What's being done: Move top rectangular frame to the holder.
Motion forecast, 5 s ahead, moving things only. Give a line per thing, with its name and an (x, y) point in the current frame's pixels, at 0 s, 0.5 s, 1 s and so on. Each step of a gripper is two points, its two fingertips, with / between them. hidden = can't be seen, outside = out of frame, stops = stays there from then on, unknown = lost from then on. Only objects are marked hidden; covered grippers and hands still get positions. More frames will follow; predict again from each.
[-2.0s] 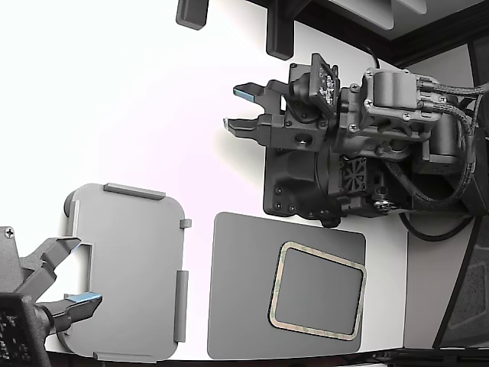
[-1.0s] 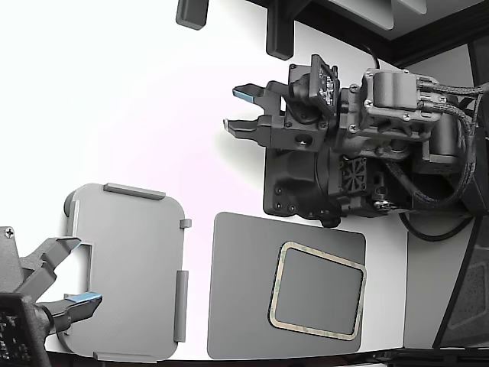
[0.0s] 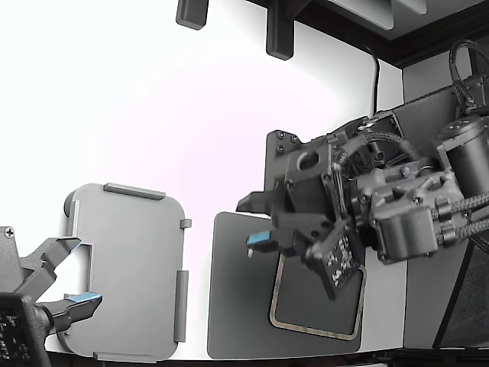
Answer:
tan rectangular frame: (319, 291) (319, 291) (319, 291) (319, 291) (319, 291) (319, 291) (319, 291) (321, 297) (326, 306) (300, 332) (251, 341)
right gripper: (237, 209)/(248, 245) (247, 262)/(263, 285) (256, 287)/(273, 302) (267, 295)/(284, 304) (267, 296)/(287, 302) (265, 295)/(286, 299) (269, 294)/(282, 297) (274, 294)/(281, 296) (279, 294)/(286, 297) (264, 301)/(270, 304) (231, 290)/(237, 293)

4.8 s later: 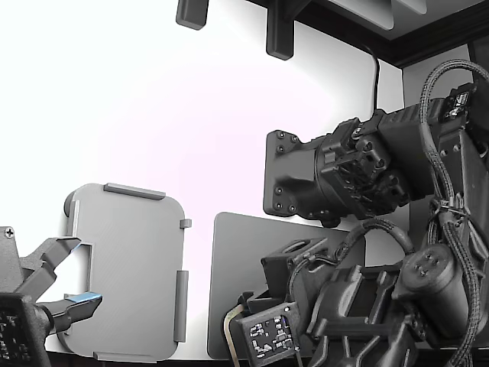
tan rectangular frame: (272, 343) (219, 338) (190, 317) (161, 295) (137, 277) (134, 273) stops
right gripper: (246, 300)/(252, 303) (208, 275)/(214, 278) (183, 248)/(187, 251) (158, 220)/(161, 225) (137, 196)/(139, 202) (134, 192)/(136, 198) (132, 192)/(134, 198) (132, 191)/(134, 197) (131, 193)/(133, 199) stops

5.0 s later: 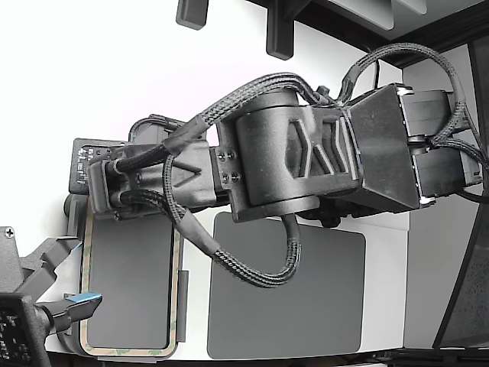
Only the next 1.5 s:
right gripper: (129, 194)/(131, 200) (126, 192)/(128, 209) (136, 155)/(130, 186) (183, 81)/(169, 115)

